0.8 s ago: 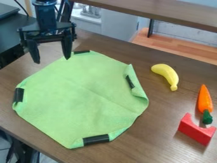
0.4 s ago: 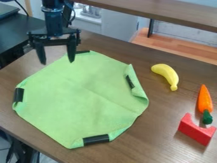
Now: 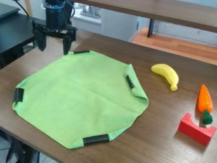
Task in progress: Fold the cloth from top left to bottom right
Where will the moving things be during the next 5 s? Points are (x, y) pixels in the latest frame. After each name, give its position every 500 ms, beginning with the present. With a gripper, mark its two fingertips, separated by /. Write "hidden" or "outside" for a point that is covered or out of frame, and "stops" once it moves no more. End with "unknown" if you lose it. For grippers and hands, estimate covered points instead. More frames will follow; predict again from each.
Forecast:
green cloth with black taped corners: (82, 98) (82, 98) (82, 98) (82, 98) (82, 98) (82, 98) (82, 98) (82, 97) (82, 99) (81, 104) (80, 108)
black robot gripper: (42, 51)/(65, 55) (54, 48)/(72, 54) (63, 46)/(77, 54) (67, 46)/(81, 53) (71, 45)/(84, 53) (75, 51)/(83, 56) (75, 55)/(80, 58) (68, 55)/(72, 57) (66, 65)/(69, 67) (72, 85)/(77, 89) (82, 105)/(88, 111)

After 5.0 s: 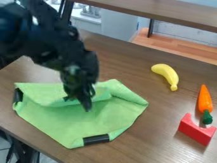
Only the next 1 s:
green cloth with black taped corners: (80, 108) (79, 111) (78, 114)
black robot gripper: (82, 105)/(88, 111) (89, 128)/(94, 134) (90, 134)/(101, 135)

